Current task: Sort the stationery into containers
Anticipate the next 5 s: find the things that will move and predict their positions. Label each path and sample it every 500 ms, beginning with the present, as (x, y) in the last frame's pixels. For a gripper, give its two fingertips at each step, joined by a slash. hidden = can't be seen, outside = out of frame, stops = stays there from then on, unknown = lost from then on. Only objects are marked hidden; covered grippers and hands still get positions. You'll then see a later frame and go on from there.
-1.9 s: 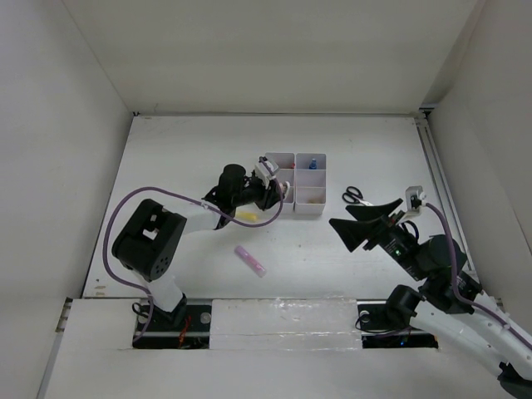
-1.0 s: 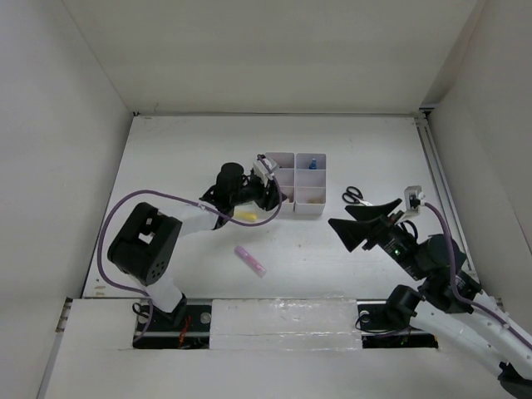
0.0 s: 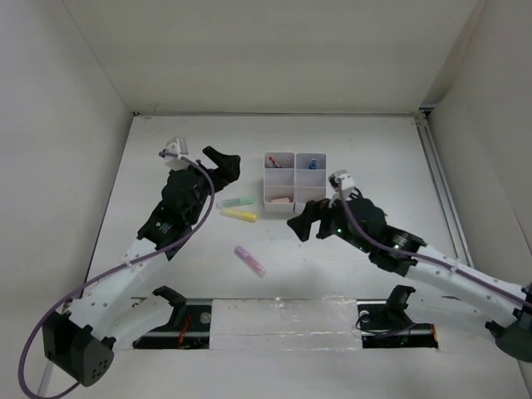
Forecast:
pink highlighter: (250, 261) hidden hidden hidden (257, 234) (266, 215) (273, 211) (290, 195) (302, 172) (306, 160) (308, 160)
robot's left gripper: (213, 168)/(237, 156) (201, 206)/(224, 187) (185, 211)/(208, 189) (205, 211)/(230, 196) (252, 212)/(271, 206) (261, 214)/(272, 212) (274, 211)/(276, 211) (291, 192)/(293, 192) (303, 165)/(305, 166) (307, 154)/(310, 154) (308, 154)/(310, 155)
robot's right gripper: (288, 221)/(310, 212) (248, 270)/(268, 254) (251, 268)/(257, 262) (262, 264)/(268, 260) (257, 242)/(264, 240) (264, 227)/(271, 226) (269, 226)/(276, 225) (272, 223)/(297, 218) (319, 220)/(342, 221) (332, 228)/(353, 227) (335, 229)/(356, 228)

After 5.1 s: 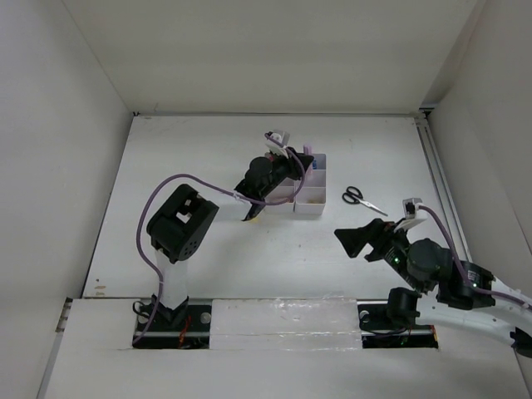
pink highlighter: (308, 161) (307, 169) (304, 177) (304, 179) stops
robot's left gripper: (309, 155)/(312, 156) (306, 160)/(308, 161) (302, 160)/(311, 163) (255, 129)/(281, 126) (216, 182)/(242, 168) (222, 206)/(247, 194) (225, 216)/(249, 204) (221, 210)/(240, 192) (222, 189)/(243, 180) (221, 197)/(243, 190) (203, 154)/(234, 151)
robot's right gripper: (336, 229)/(357, 228) (337, 230)/(358, 228) (337, 230)/(358, 228) (305, 240)/(330, 230) (257, 246)/(281, 230) (269, 236)/(294, 223) (278, 239)/(303, 226) (283, 240)/(307, 227) (288, 243)/(312, 230) (290, 246)/(313, 232) (308, 244)/(326, 229)

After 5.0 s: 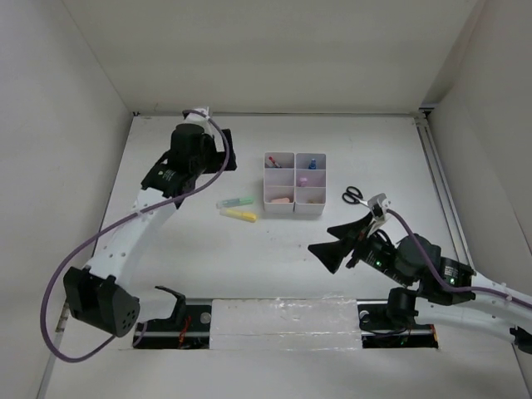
green highlighter: (235, 202) (235, 202) (235, 202) (235, 202) (235, 202) (234, 200) (232, 198) (230, 196) (232, 184) (237, 175) (240, 178)
robot's left gripper: (203, 158)/(235, 157) (211, 184)/(236, 198) (222, 186)/(242, 200) (222, 186)/(239, 199) (224, 186)/(242, 199) (225, 193)/(240, 204) (227, 189)/(239, 197) (233, 190)/(236, 193) (233, 177)/(238, 180) (235, 159)/(240, 162) (240, 177)/(245, 182)
robot's right gripper: (308, 245)/(326, 229) (305, 256)/(320, 238) (315, 257)/(328, 238) (313, 257)/(326, 239) (314, 258)/(327, 239) (318, 258)/(329, 239) (319, 257)/(331, 238) (330, 254)/(340, 235) (327, 247)/(340, 231) (315, 207)/(334, 201) (250, 181)/(270, 176)

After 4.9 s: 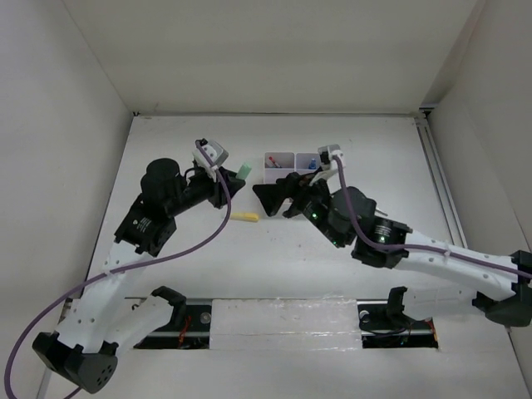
green highlighter: (239, 178) (241, 180) (242, 182) (282, 159) (319, 163) (319, 176) hidden hidden hidden (315, 184) (315, 184)
robot's left gripper: (239, 176)/(244, 180) (243, 182)/(246, 186) (231, 171)/(252, 195) (208, 164)/(239, 175) (200, 165)/(232, 169) (202, 165)/(234, 170) (203, 165)/(235, 170) (206, 170)/(237, 175) (217, 180)/(246, 191) (228, 202)/(248, 221) (227, 201)/(242, 223)
robot's right gripper: (255, 183)/(278, 178) (235, 175)/(247, 173) (234, 175)/(239, 174) (297, 134)/(303, 134) (321, 146)/(326, 146) (320, 158)/(326, 159) (311, 162)/(327, 163) (312, 154)/(336, 156) (313, 165)/(337, 163) (315, 181)/(336, 173) (320, 192)/(339, 182)

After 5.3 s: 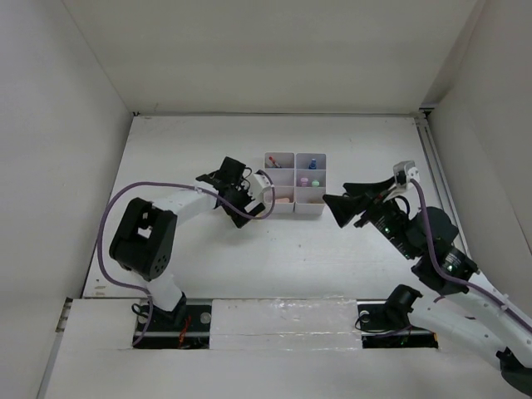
yellow highlighter: (241, 216) (241, 216) (242, 216) (239, 221) (243, 204) (251, 184) (257, 180) (261, 184) (286, 160) (316, 160) (326, 172)
robot's left gripper: (232, 200)/(247, 222) (228, 210)/(241, 230) (234, 210)/(244, 224) (239, 221)/(240, 222) (234, 210)/(237, 213) (255, 192)/(258, 195) (258, 189)/(261, 192) (257, 189)/(260, 193) (248, 185)/(269, 207) (200, 170)/(233, 176) (199, 172)/(233, 177)
robot's right gripper: (324, 194)/(343, 184) (329, 196)/(348, 185) (338, 198)/(356, 186) (347, 199)/(365, 187) (346, 196)/(365, 186) (307, 189)/(324, 185) (260, 182)/(275, 179) (252, 176)/(256, 175) (269, 152)/(274, 150) (316, 139)/(322, 139) (325, 156)/(331, 156)

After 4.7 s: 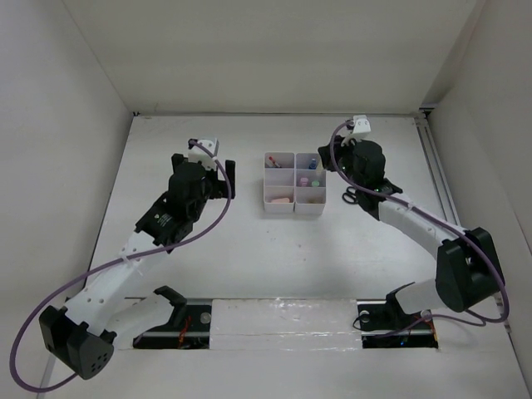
yellow highlighter: (323, 164) (325, 174) (324, 176) (315, 178) (309, 179) stops
robot's left gripper: (198, 170)/(231, 175) (200, 172)/(233, 177) (201, 172)/(234, 178) (201, 172)/(234, 177) (192, 164)/(226, 159) (195, 164)/(229, 164) (203, 166)/(236, 168) (204, 166)/(237, 169) (203, 166)/(237, 169) (203, 166)/(236, 169) (208, 168)/(240, 171)
robot's right gripper: (320, 148)/(326, 147) (326, 155)/(332, 154) (322, 158)/(328, 158) (320, 156)/(346, 155) (365, 161)/(389, 176) (367, 183)/(383, 192) (358, 184)/(371, 188) (357, 192)/(369, 195) (361, 194)/(365, 195) (362, 194)/(365, 195) (368, 192)/(368, 192)

